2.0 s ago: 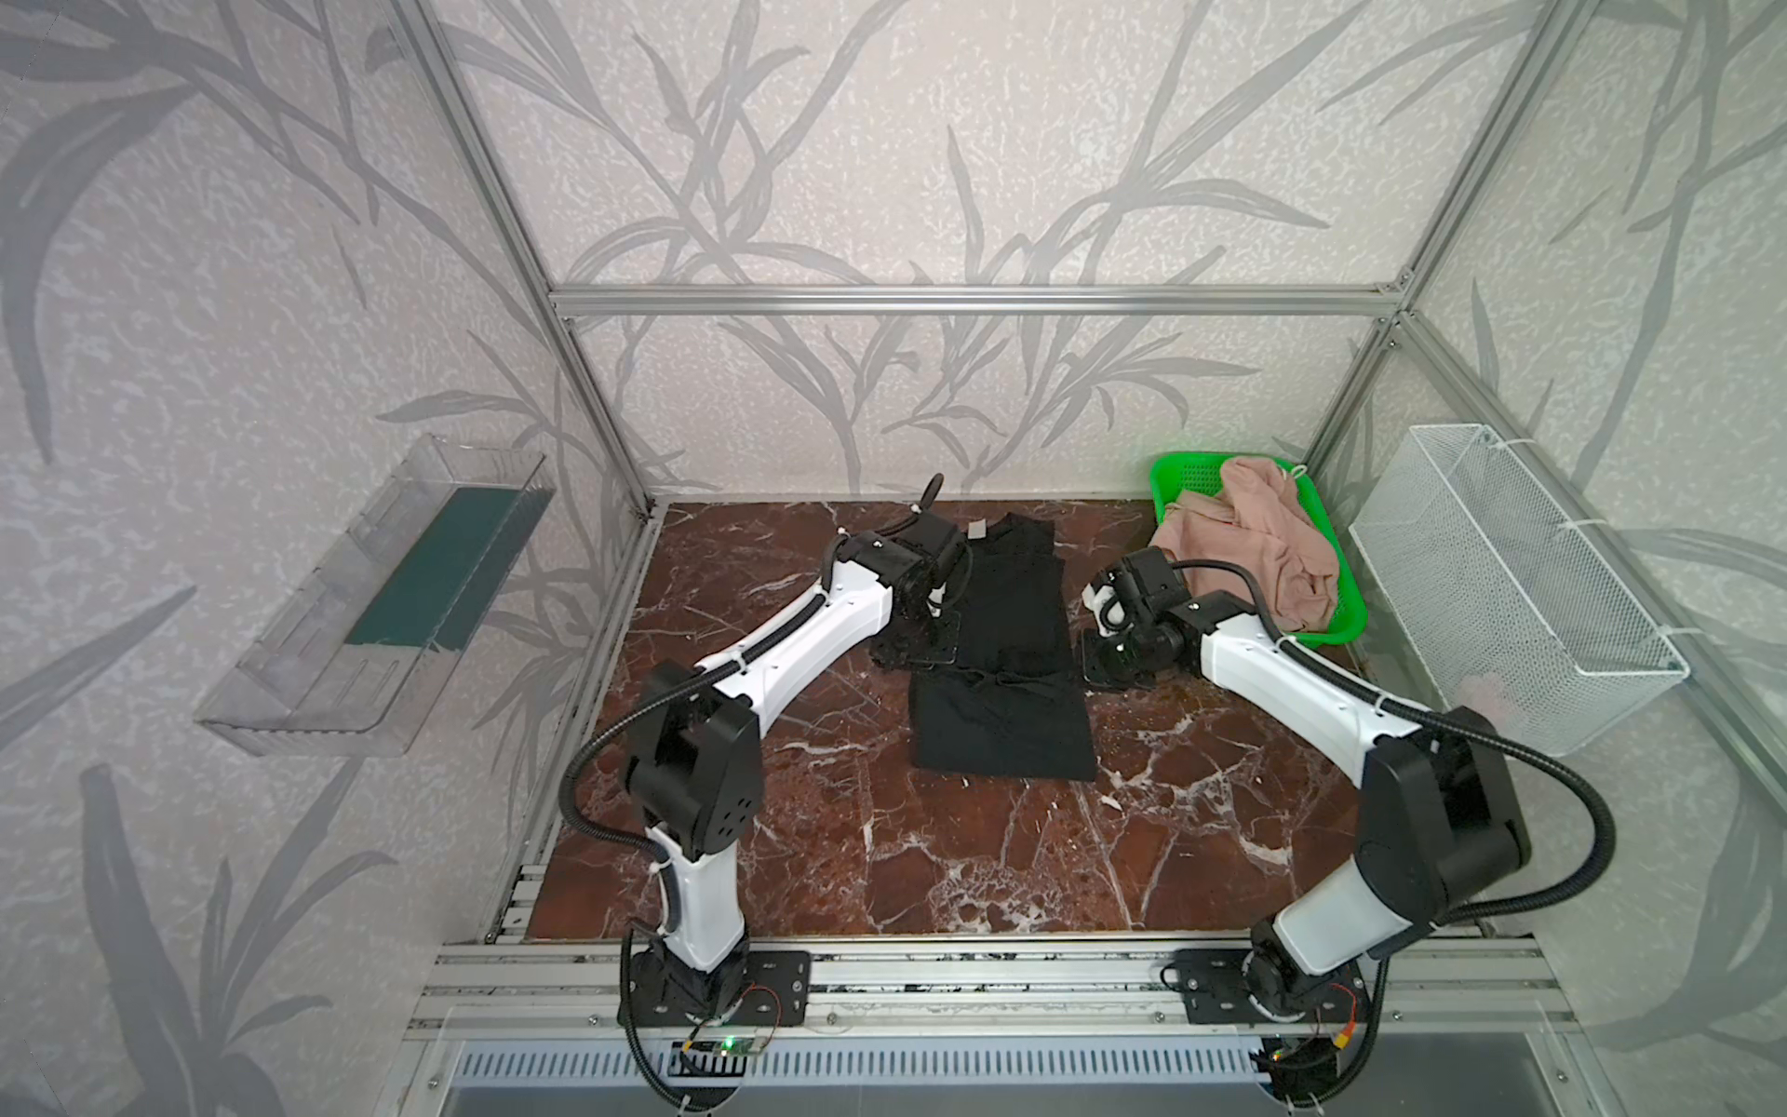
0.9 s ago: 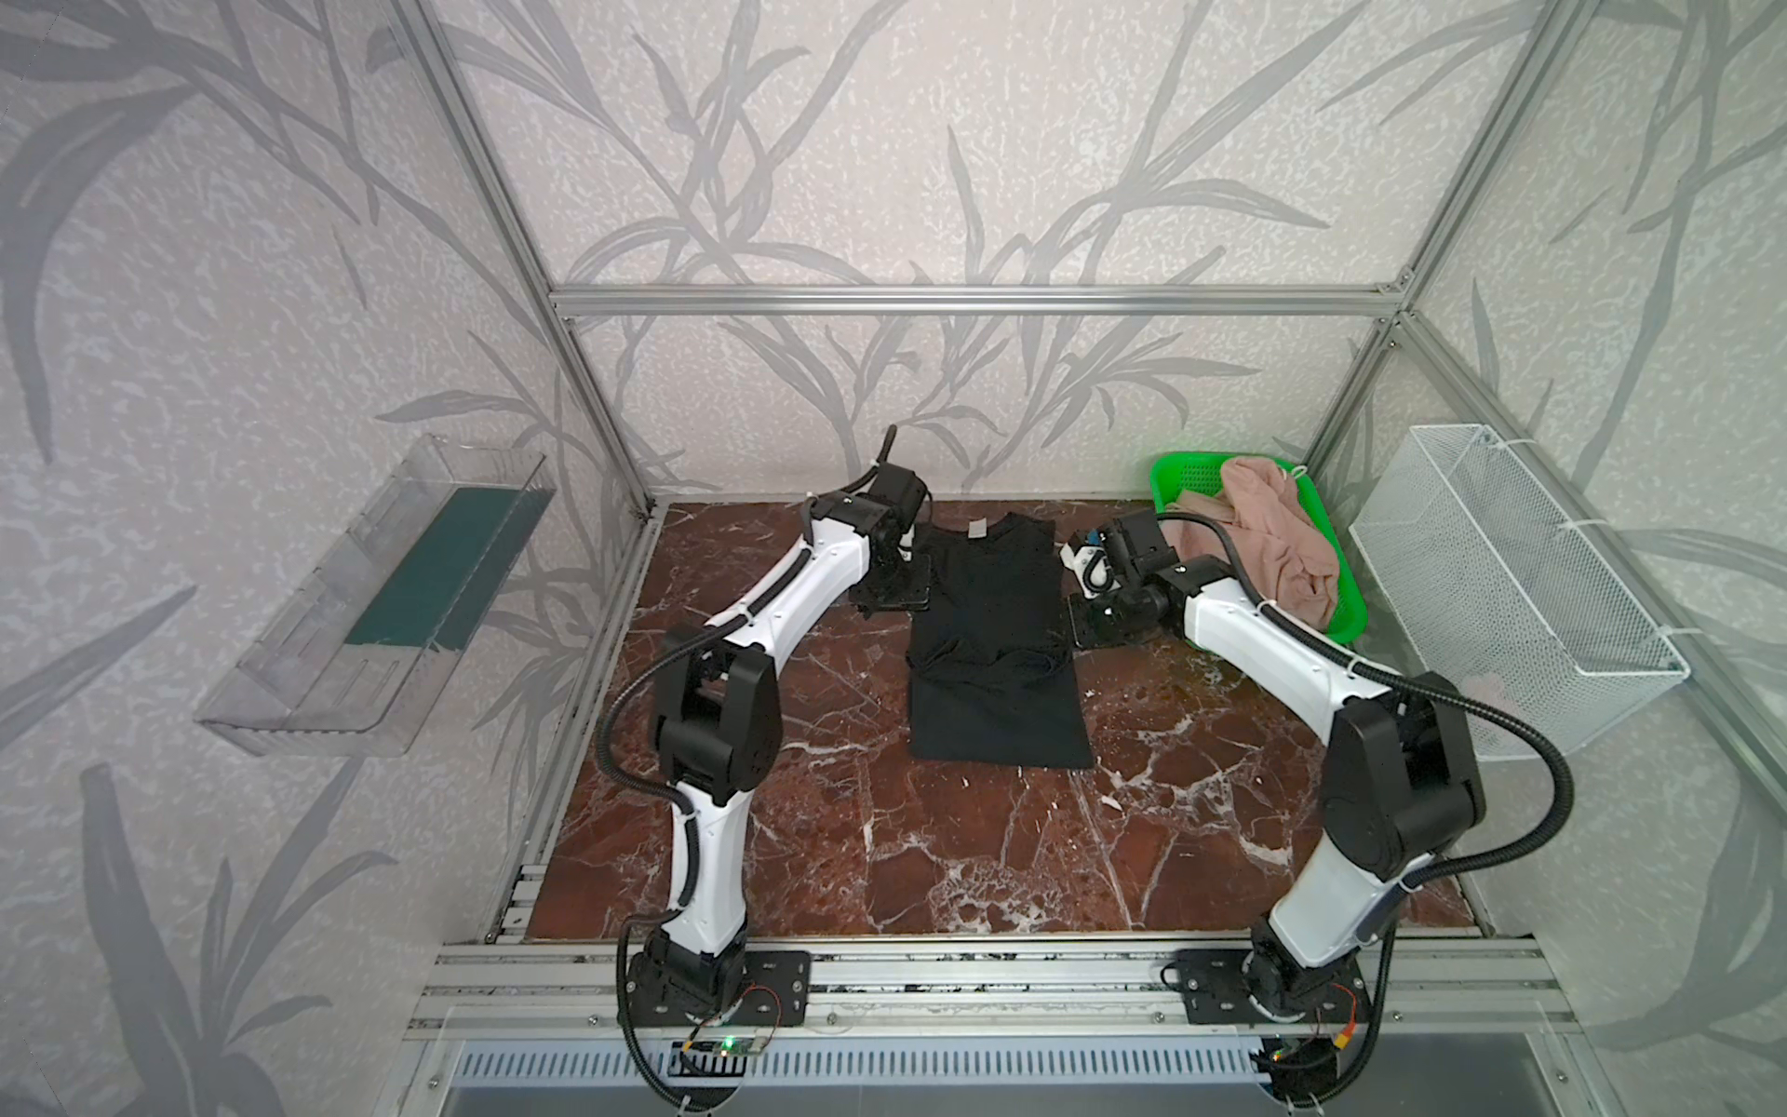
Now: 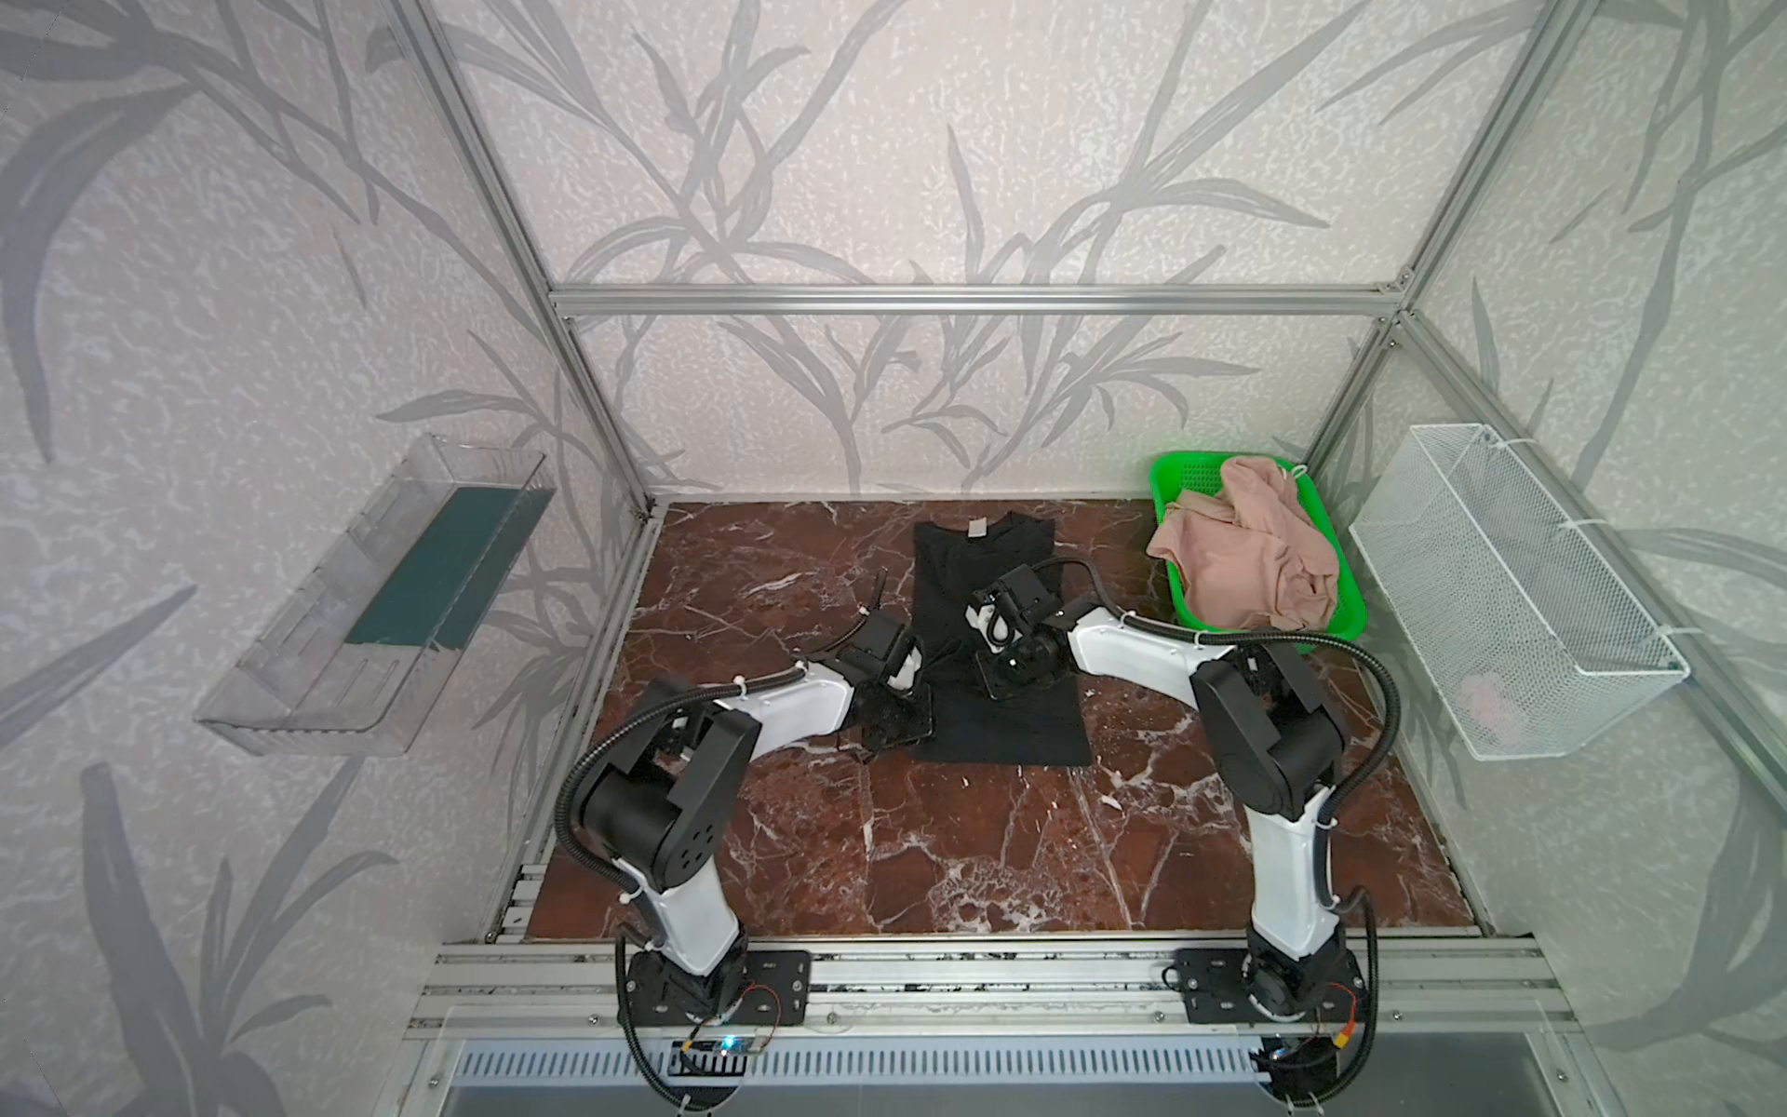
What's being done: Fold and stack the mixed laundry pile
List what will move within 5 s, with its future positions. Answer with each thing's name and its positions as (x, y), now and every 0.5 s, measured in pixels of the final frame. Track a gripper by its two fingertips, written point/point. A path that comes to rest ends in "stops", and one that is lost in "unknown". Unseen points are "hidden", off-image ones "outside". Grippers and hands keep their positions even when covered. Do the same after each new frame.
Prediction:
black T-shirt: (997, 645) (997, 645) (997, 645) (997, 645) (997, 646) (997, 667) (997, 723) (997, 723) (997, 712) (994, 704) (986, 684)
robot's left gripper: (935, 737)/(935, 737) (930, 745)/(930, 745) (905, 726)/(935, 719) (910, 747)/(928, 744) (919, 764)/(926, 762) (918, 786)/(918, 786) (908, 831)/(908, 831) (916, 781)/(916, 781) (924, 676)/(924, 676) (916, 646)/(916, 646) (900, 625)/(914, 619)
robot's right gripper: (977, 689)/(987, 686) (985, 628)/(995, 626) (1037, 653)/(1074, 644) (1070, 759)/(1104, 761) (1066, 758)/(1082, 761) (1076, 784)/(1079, 784) (1105, 819)/(1107, 818) (1108, 779)/(1110, 779) (1070, 684)/(1072, 684) (1044, 651)/(1046, 651) (1035, 628)/(1058, 630)

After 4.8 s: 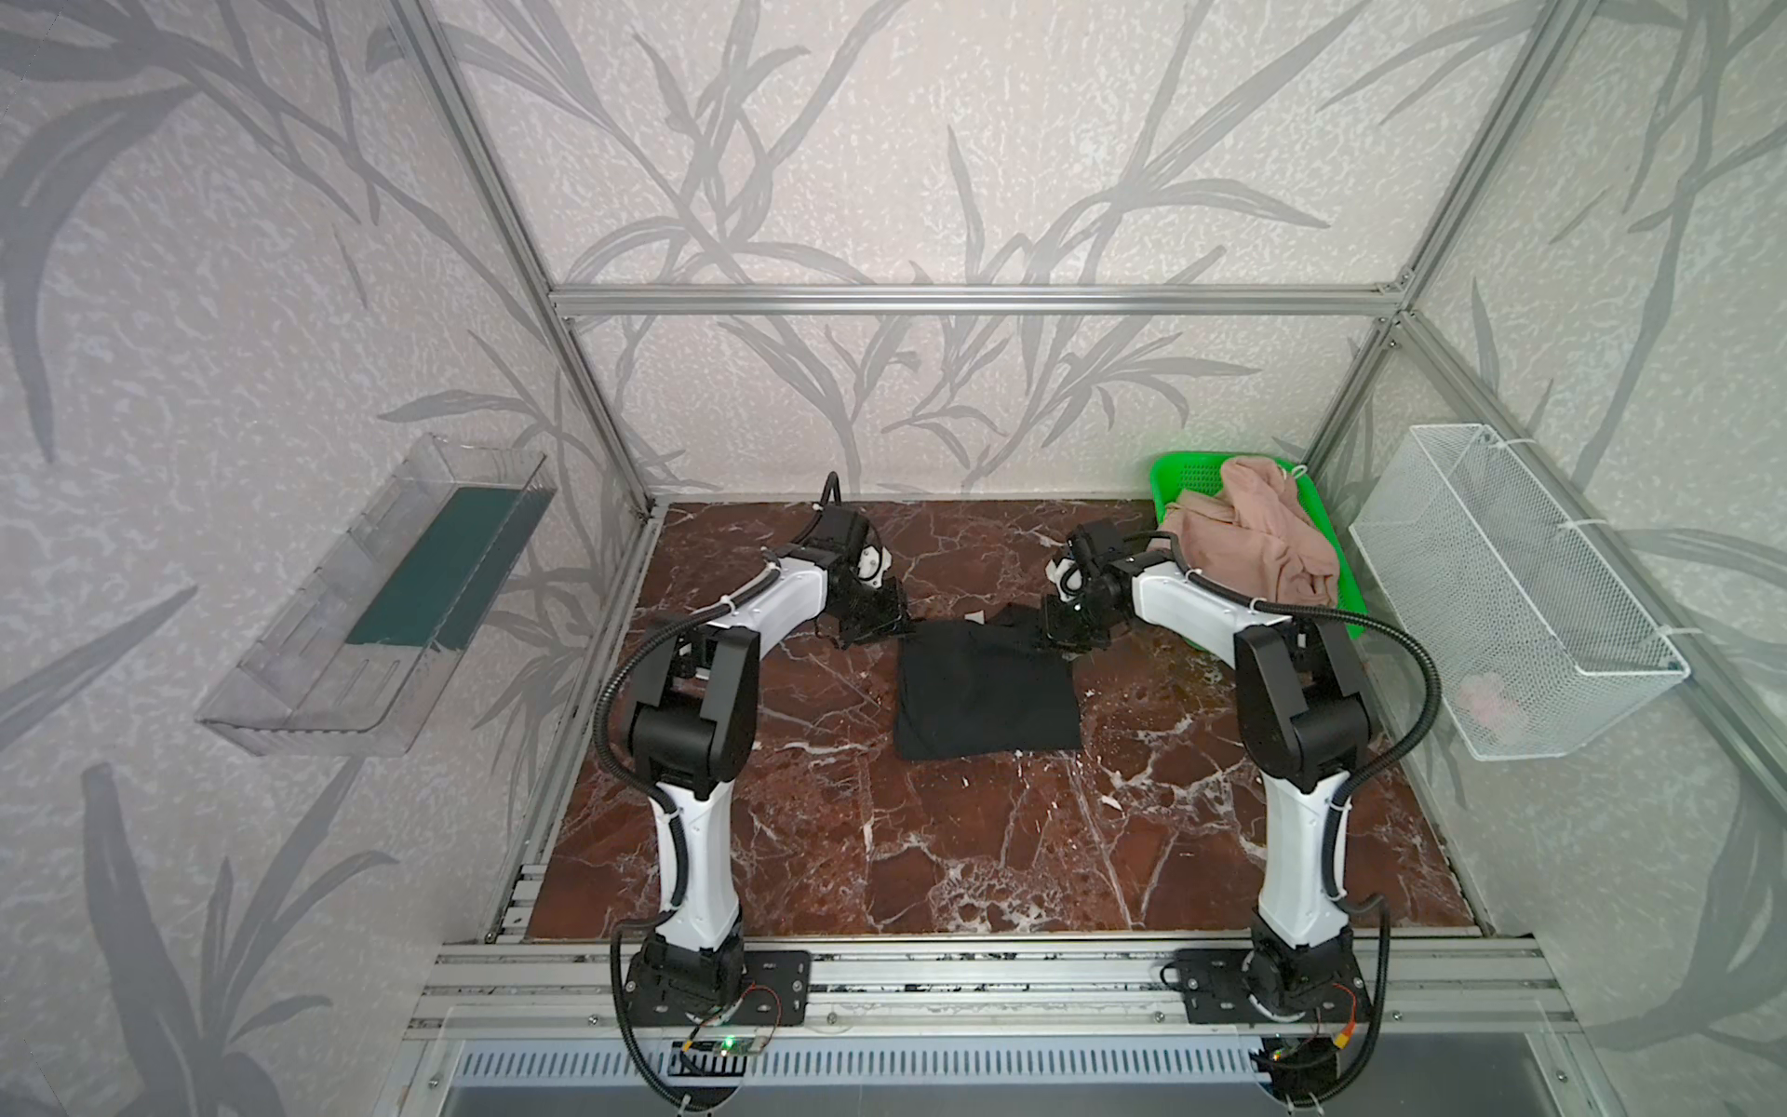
black T-shirt: (986, 684) (986, 684) (986, 684) (993, 661) (1000, 642) (1000, 642) (988, 642) (911, 613) (824, 579) (756, 561) (746, 558)
robot's left gripper: (910, 630)/(916, 627) (891, 603)/(905, 600) (934, 672)/(938, 671) (937, 658)/(941, 658) (922, 654)/(942, 649) (888, 659)/(923, 649) (902, 685)/(931, 674) (870, 655)/(870, 655) (770, 595)/(770, 595) (699, 567)/(699, 567) (653, 553)/(698, 550)
robot's right gripper: (1035, 642)/(1045, 644) (1032, 609)/(1054, 608) (1011, 655)/(1023, 653) (1021, 605)/(1033, 604) (1005, 577)/(1021, 576) (1043, 598)/(1075, 592) (1027, 639)/(1052, 636) (994, 656)/(1022, 654) (1086, 625)/(1123, 619) (1111, 640)/(1150, 633) (1115, 637)/(1157, 629)

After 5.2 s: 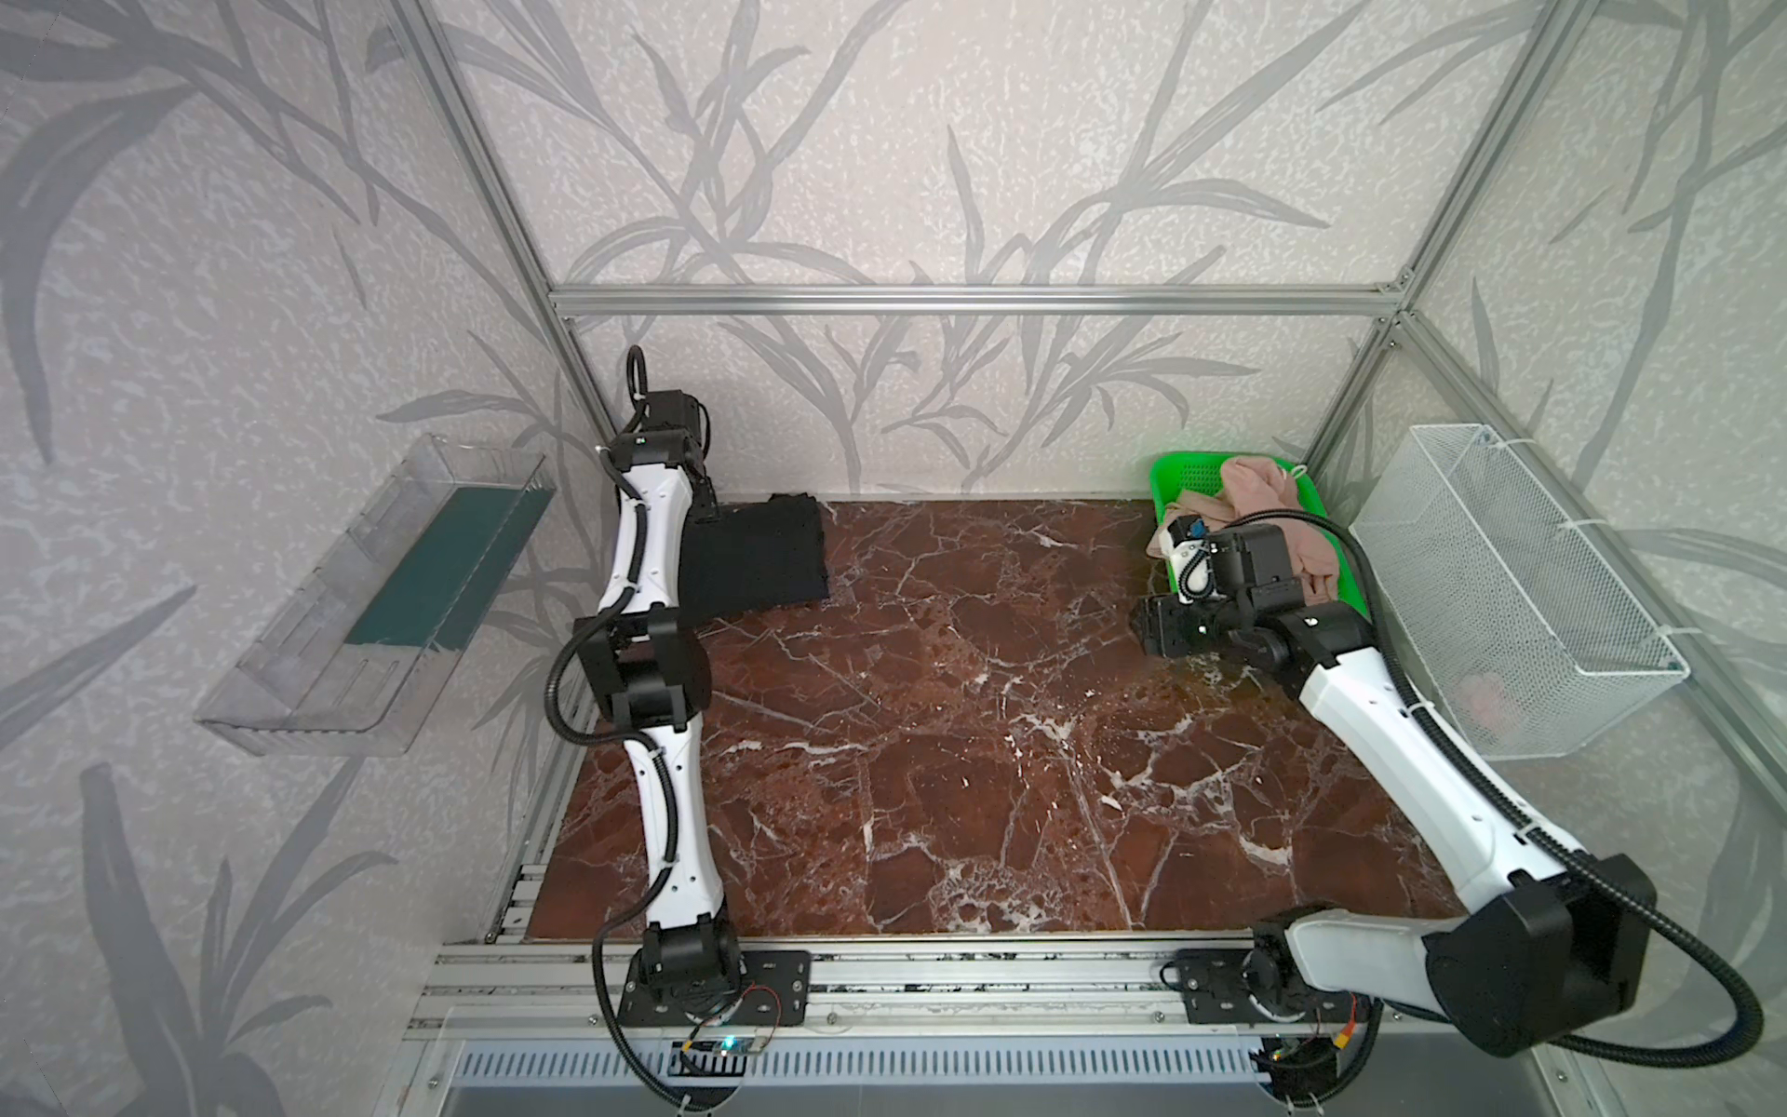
pink shorts: (1251, 550) (1251, 550) (1251, 550) (1237, 545) (1125, 551) (1011, 718) (1008, 746) (1008, 746) (1017, 740) (1018, 718) (1009, 672)
robot's left gripper: (638, 519)/(692, 512) (739, 572)/(796, 562) (798, 660)/(856, 653) (800, 665)/(857, 657) (804, 643)/(862, 635) (799, 640)/(856, 635) (804, 748)/(852, 736) (834, 796)/(877, 781) (883, 755)/(901, 750) (874, 738)/(874, 738) (867, 699)/(867, 699)
robot's right gripper: (1132, 618)/(1177, 612) (1208, 547)/(1260, 551) (1230, 541)/(1264, 544) (1247, 510)/(1248, 510) (1158, 406)/(1159, 405) (1092, 603)/(1097, 602) (1081, 663)/(1120, 650) (1108, 759)/(1151, 751) (1110, 774)/(1155, 773) (1119, 772)/(1166, 774) (1114, 740)/(1115, 740)

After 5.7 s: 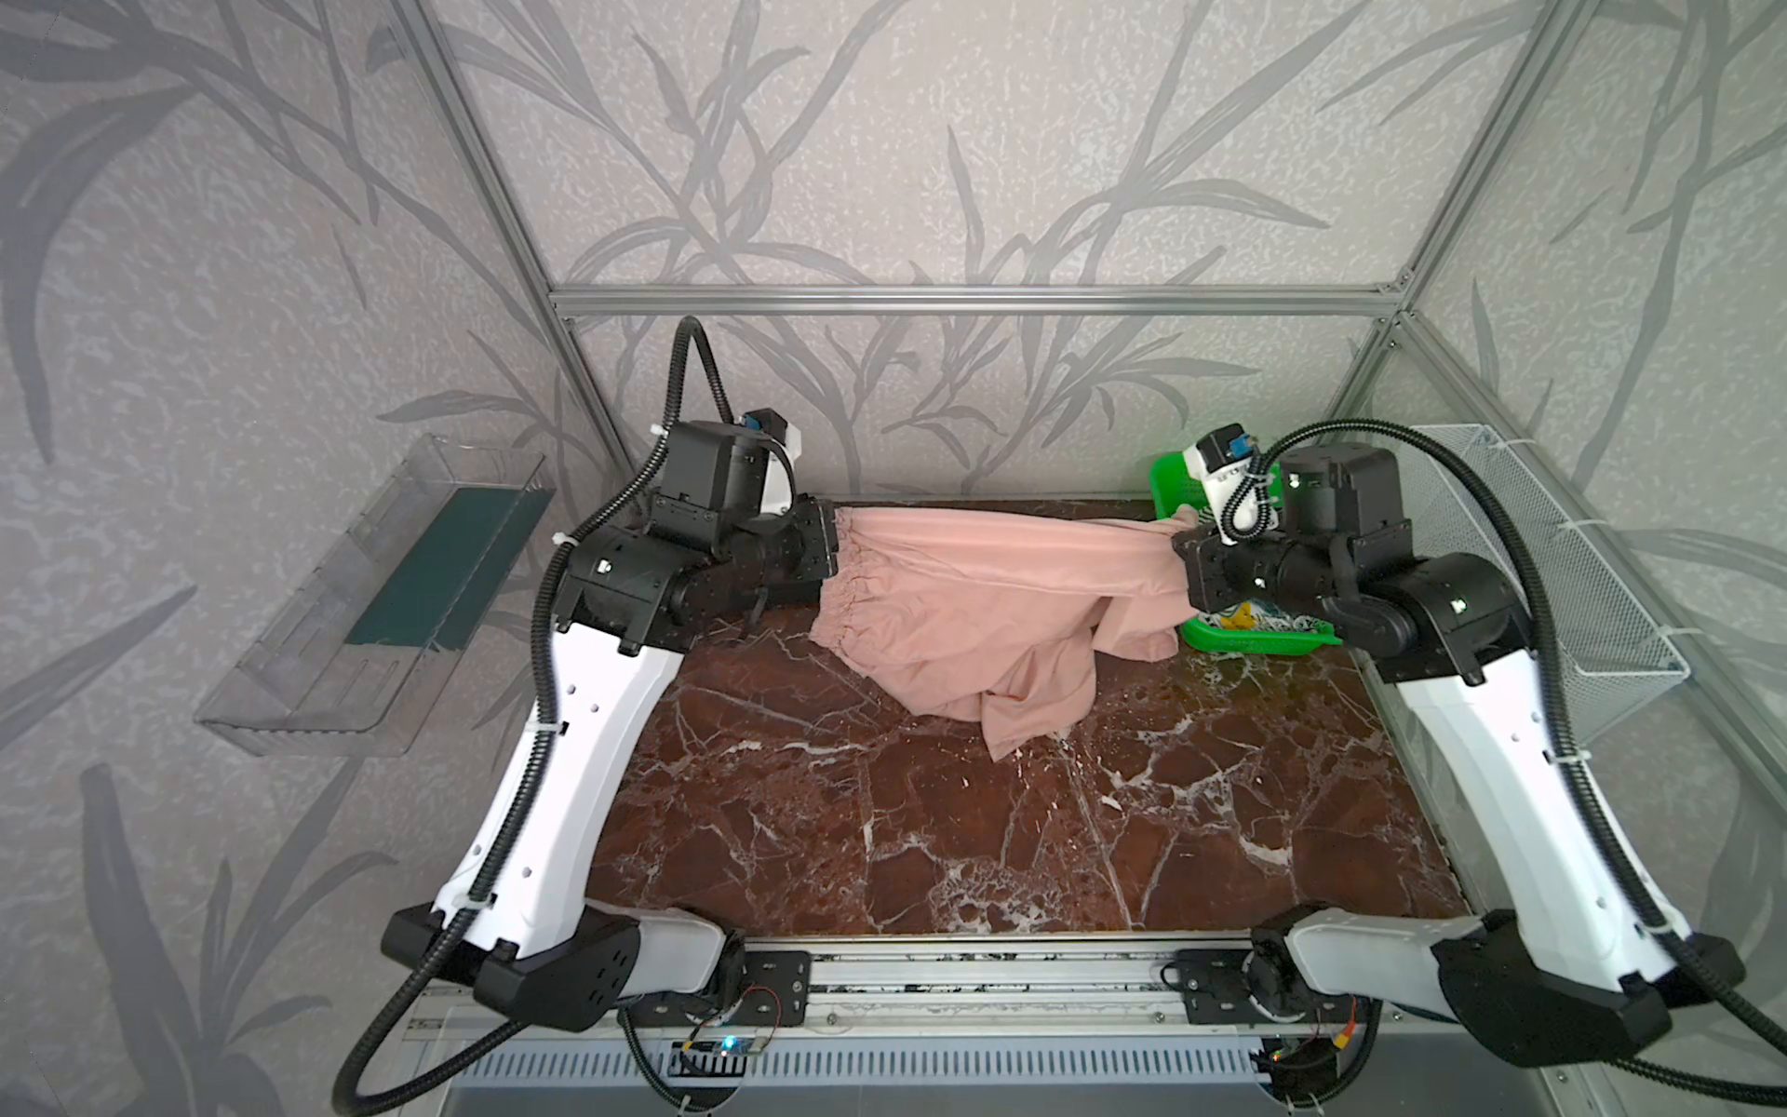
pink shorts: (997, 606) (1000, 550) (1002, 494) (955, 639) (961, 687) (952, 695) stops
robot's left gripper: (830, 531)/(830, 531) (830, 562)/(830, 562) (850, 402)/(850, 402) (813, 700)/(813, 700) (792, 760)/(792, 760) (783, 802)/(783, 802) (776, 820)/(776, 820) stops
robot's right gripper: (1179, 541)/(1180, 540) (1152, 594)/(1153, 593) (1148, 420)/(1149, 419) (1075, 698)/(1087, 687) (1098, 745)/(1145, 734) (1097, 758)/(1136, 766) (1134, 783)/(1140, 785) (1095, 705)/(1123, 709) (1078, 690)/(1098, 695) (1103, 659)/(1104, 660) (1107, 650)/(1133, 654)

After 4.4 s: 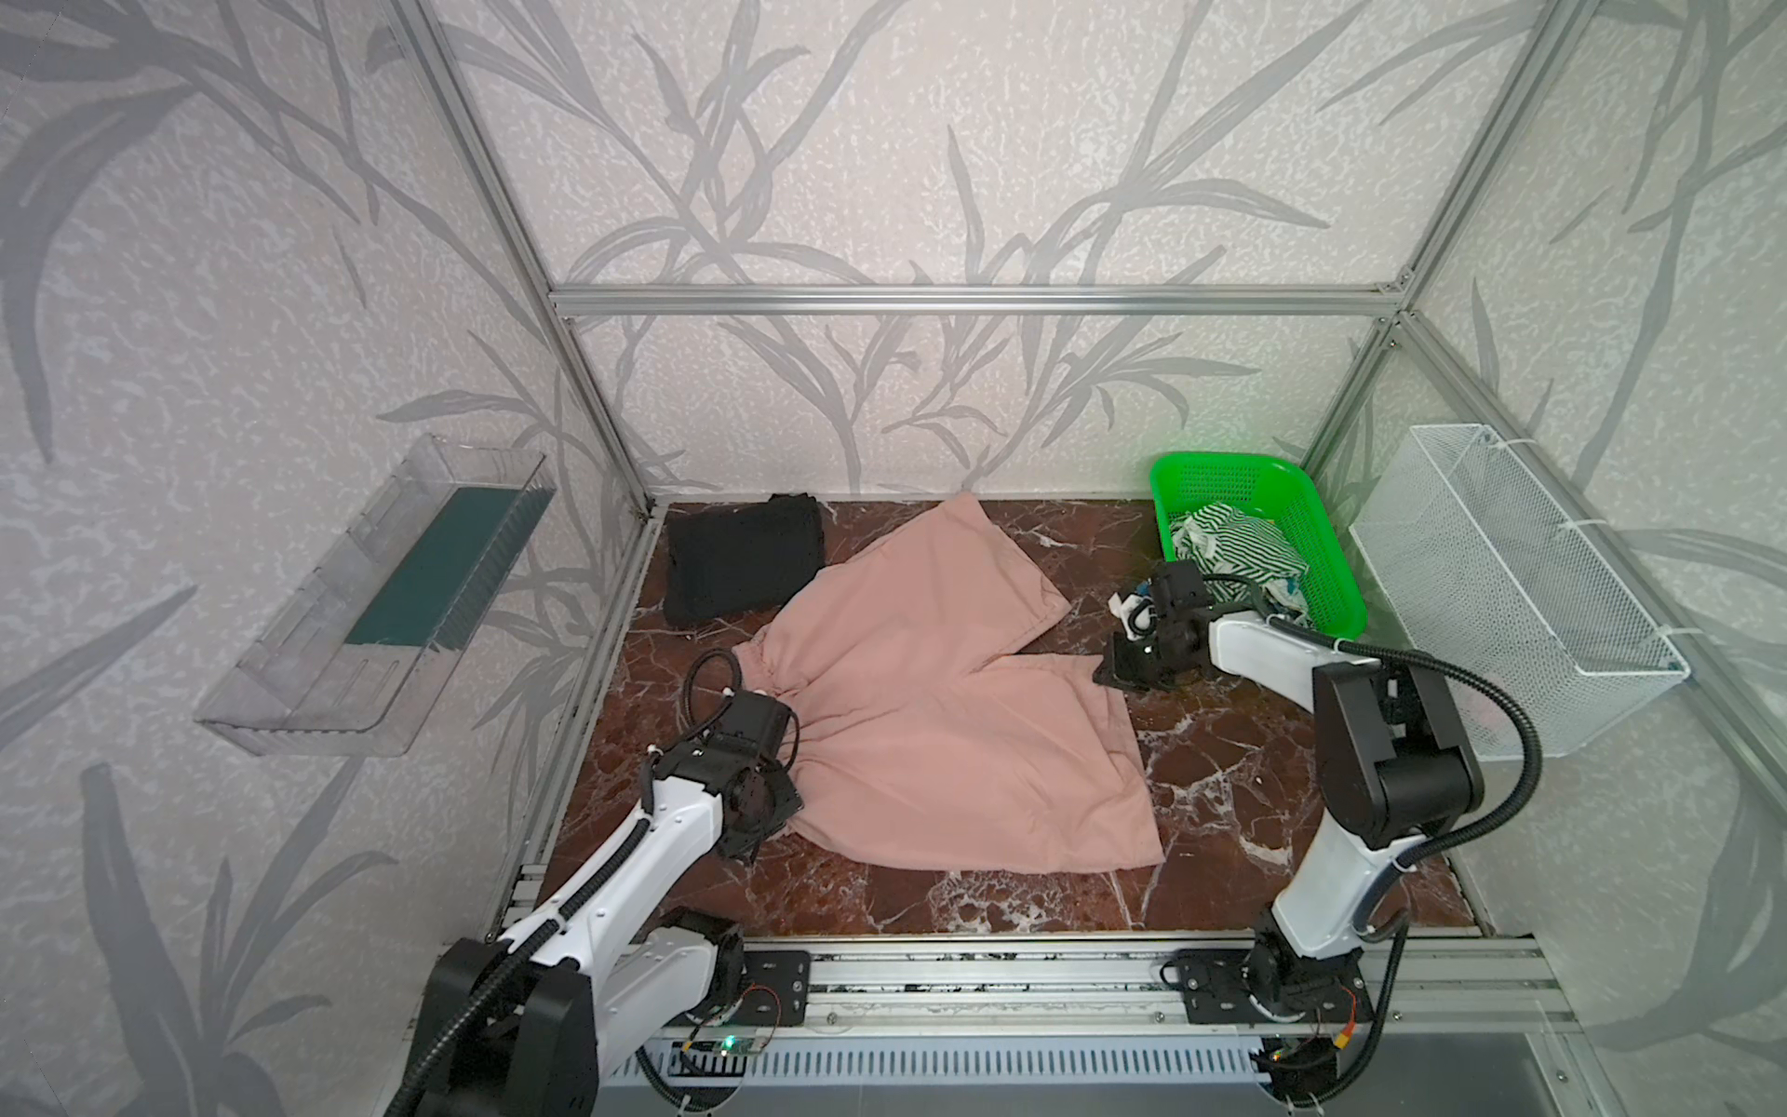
pink shorts: (944, 707) (947, 695) (947, 695) (947, 695) (947, 694) (951, 691) (959, 689) (966, 687) (966, 683) (966, 679) (993, 688)
robot's left gripper: (768, 820)/(768, 820) (770, 818)/(770, 818) (773, 819)/(773, 819) (772, 818)/(772, 818) (772, 818)/(772, 818) (812, 817)/(812, 817) (800, 843)/(839, 821) (803, 871)/(839, 847) (812, 852)/(841, 830) (823, 826)/(823, 826) (836, 835)/(836, 835)
robot's right gripper: (1095, 678)/(1096, 678) (1105, 645)/(1121, 647) (1143, 735)/(1182, 743) (1141, 832)/(1184, 848) (1128, 818)/(1145, 827) (1177, 766)/(1178, 767) (1195, 768)/(1196, 768) (1195, 772)/(1196, 773) (1192, 773)/(1193, 773) (1193, 772)/(1195, 773) (1231, 731)/(1232, 731)

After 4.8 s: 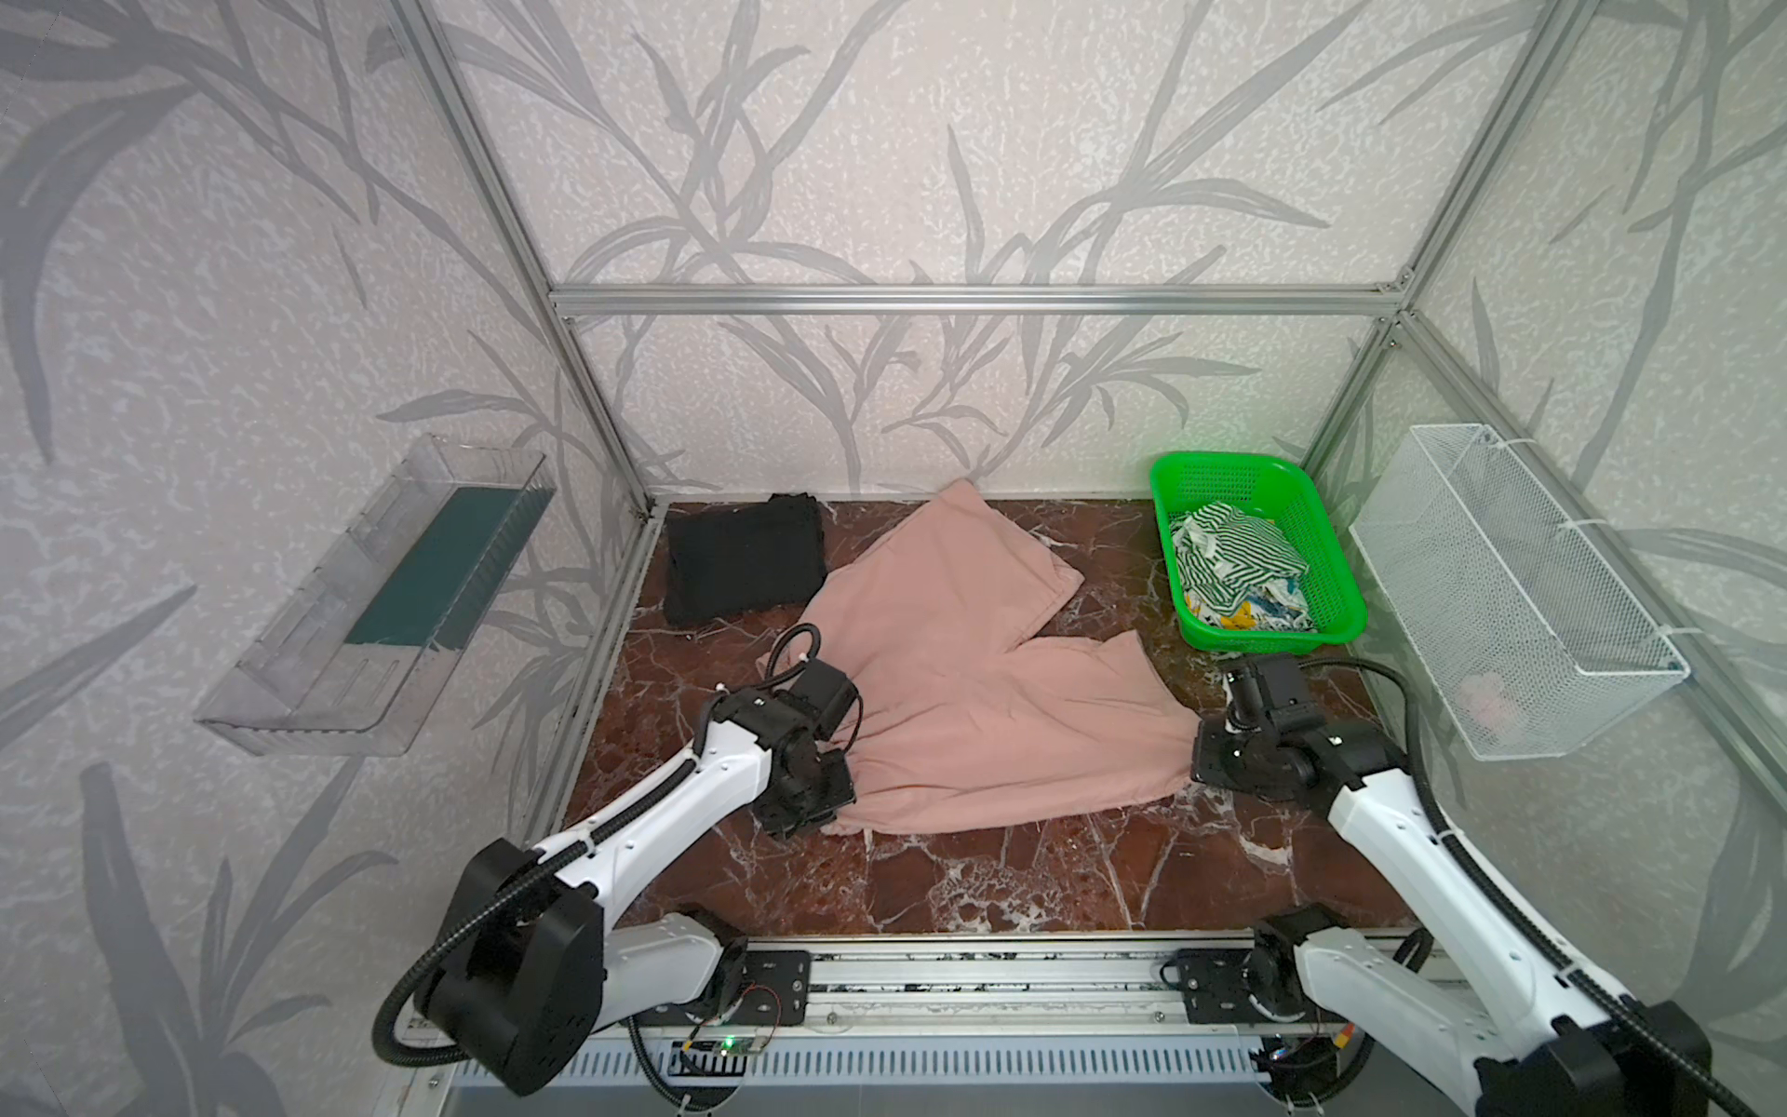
pink shorts: (977, 676) (1016, 707) (1024, 716) (987, 693) (950, 669) (930, 655) (922, 648) (914, 644) (932, 662) (980, 704) (1005, 720)
robot's left gripper: (827, 821)/(827, 821) (877, 886)/(877, 886) (921, 883)/(921, 883) (890, 840)/(890, 840) (867, 801)/(867, 801) (838, 763)/(838, 763) (822, 737)/(822, 736) (808, 723)/(809, 721) (801, 728)/(802, 726) (799, 746)/(799, 745) (812, 688)/(829, 674)
robot's right gripper: (1210, 760)/(1211, 760) (1272, 689)/(1273, 689) (1248, 599)/(1249, 599) (1079, 548)/(1080, 548) (1013, 510)/(1014, 510) (966, 532)/(998, 525) (1044, 556)/(1088, 553) (1036, 603)/(1074, 610) (1067, 631)/(1068, 631) (1171, 765)/(1172, 765) (1187, 797)/(1195, 799)

